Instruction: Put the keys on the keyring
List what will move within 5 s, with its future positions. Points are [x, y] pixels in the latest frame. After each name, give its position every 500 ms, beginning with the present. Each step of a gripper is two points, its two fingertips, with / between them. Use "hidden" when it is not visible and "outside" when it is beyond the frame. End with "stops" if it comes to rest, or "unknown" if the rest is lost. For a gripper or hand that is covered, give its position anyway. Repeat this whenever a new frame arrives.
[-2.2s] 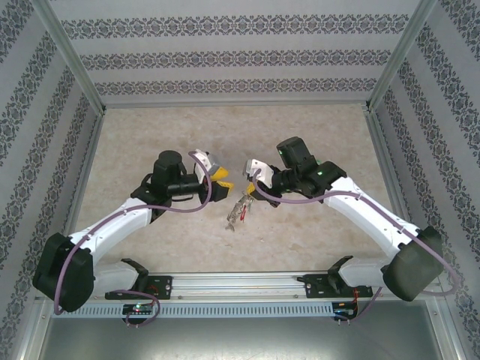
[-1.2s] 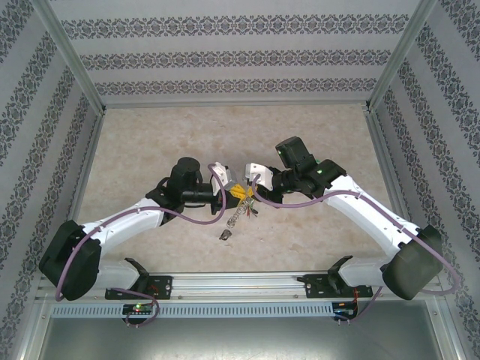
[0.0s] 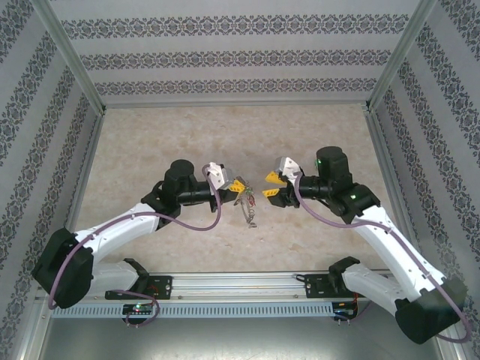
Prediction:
large metal keyring: [246, 200] [253, 200] [252, 202] [253, 196] [254, 191] [253, 193] [249, 197] stops
key with red tag: [251, 201] [259, 199] [260, 196] [260, 194] [260, 193] [257, 195] [256, 196] stops
key with green tag: [248, 192] hidden hidden hidden [258, 182] [258, 184] [257, 186] [257, 187] stops
robot's left gripper: [244, 188]/[244, 189] [246, 185]/[246, 186] [247, 185]/[247, 185] [250, 176]/[250, 176] [252, 175]/[252, 176] [253, 178]/[254, 179] stops
robot's right gripper: [263, 193]/[266, 181] [262, 191]/[265, 177] [254, 185]/[254, 172] [256, 186]/[256, 180] [261, 184]/[262, 176] [262, 174]/[264, 167] [259, 178]/[259, 171] [257, 181]/[258, 172] [257, 183]/[258, 174] [258, 183]/[259, 175] [260, 188]/[260, 179]

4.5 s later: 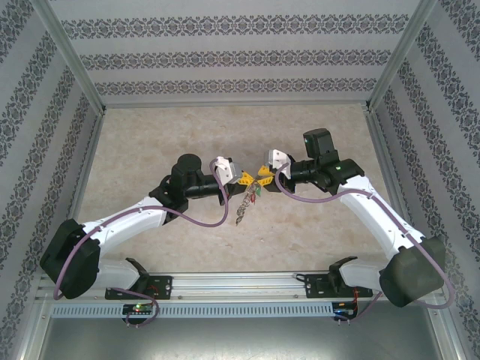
key with green tag: [258, 191] [258, 191] [258, 190] [259, 192] [265, 202] [263, 203] [258, 200] [257, 199] [256, 198] [255, 194] [252, 186]
robot's left gripper: [253, 180]/[253, 181] [253, 180]/[253, 180] [253, 180]/[253, 180] [254, 180]/[254, 181] [248, 172]/[252, 189] [252, 184]/[252, 191] [253, 189]/[253, 191] [253, 190]/[253, 193] [253, 190]/[253, 191] [252, 190]/[252, 190] [248, 181]/[248, 181]
robot's right gripper: [258, 183]/[259, 175] [260, 188]/[260, 179] [257, 186]/[258, 181] [257, 182]/[257, 182] [260, 188]/[260, 187] [257, 192]/[257, 192] [257, 191]/[257, 191] [256, 190]/[256, 190] [256, 190]/[256, 190] [260, 189]/[261, 180] [289, 163]/[303, 154]

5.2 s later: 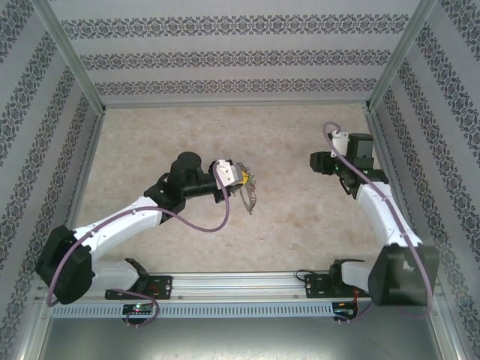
robot's right gripper: [312, 157]/[326, 156] [262, 179]/[266, 164] [252, 191]/[252, 176] [251, 190]/[251, 188] [252, 191]/[252, 186] [251, 196]/[251, 187] [250, 193]/[250, 188] [251, 197]/[250, 190] [253, 198]/[253, 187] [251, 205]/[250, 195] [271, 173]/[276, 162]

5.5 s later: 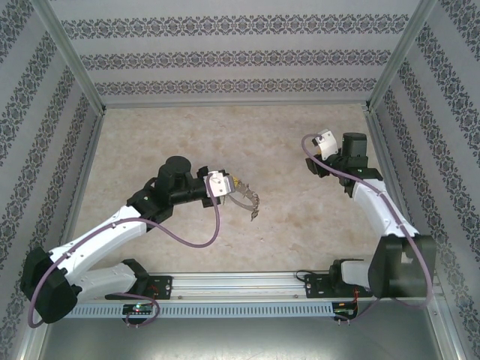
large metal keyring: [243, 196] [239, 202] [236, 208] [233, 212] [234, 212] [234, 211] [233, 211] [233, 211] stops
key with green tag: [244, 187] [240, 193] [236, 198] [233, 202] [233, 201] [233, 201] [232, 201] [232, 201] [232, 200] [231, 198] [227, 199]
key with green tag: hidden hidden hidden hidden hidden hidden hidden [314, 170] [311, 174] [304, 177] [294, 182]
robot's left gripper: [236, 182]/[236, 182] [233, 188]/[233, 188] [231, 194]/[231, 195] [230, 200]/[230, 200] [230, 198]/[230, 199] [230, 198]/[230, 199] [229, 198]/[229, 198] stops
robot's right gripper: [309, 158]/[318, 153] [320, 166]/[326, 161] [313, 165]/[318, 156] [316, 166]/[320, 162] [317, 172]/[320, 169] [315, 171]/[320, 167] [316, 170]/[322, 167] [316, 169]/[316, 169] [310, 174]/[313, 172] [307, 177]/[307, 177] [293, 180]/[293, 180]

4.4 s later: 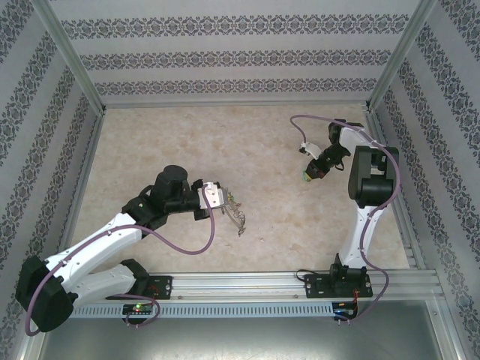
key with green tag: [231, 198] [228, 198] [223, 200] stops
key with green tag: [305, 176] [297, 180] [285, 188] [284, 187] [284, 188] [284, 188] [283, 188] stops
robot's left gripper: [229, 198]/[229, 198] [227, 197]/[227, 198] [220, 200]/[220, 200] stops
robot's right gripper: [308, 177]/[308, 177] [299, 176]/[299, 176] [274, 181]/[276, 178] [284, 177]/[290, 176] [284, 189]/[290, 188] [282, 189]/[287, 189] [281, 187]/[285, 186] [281, 189]/[282, 189] [276, 188]/[282, 188] [272, 190]/[278, 190] [274, 184]/[281, 184]

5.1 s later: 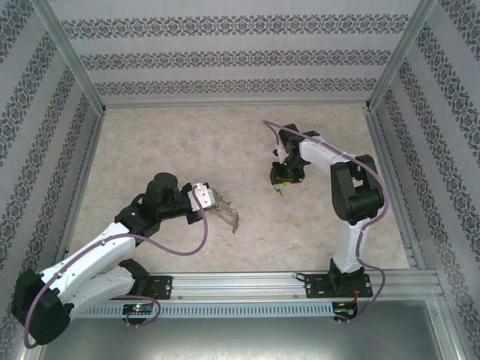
large metal keyring: [225, 211] [225, 211] [225, 211] [225, 211] [228, 204] [231, 200] [229, 198] [227, 197] [226, 197] [229, 197] [225, 194]
key with green tag: [221, 200] [221, 200] [221, 200] [221, 200] [225, 194] [229, 188] hidden hidden hidden hidden hidden
key with green tag: [280, 188] [278, 189] [271, 190] [267, 188] [251, 179] [236, 184] [233, 184] [230, 184] [228, 185] stops
robot's left gripper: [218, 198]/[219, 199] [218, 198]/[219, 199] [218, 198]/[219, 199] [218, 198]/[219, 199] [222, 189]/[223, 189] [225, 185]/[226, 186] stops
robot's right gripper: [275, 184]/[283, 184] [272, 189]/[279, 188] [272, 188]/[273, 188] [266, 185]/[266, 185] [253, 173]/[253, 173] [239, 183]/[239, 183] [233, 188]/[233, 188] [229, 186]/[229, 186] [232, 184]/[232, 184] [234, 183]/[234, 183] [228, 184]/[228, 184]

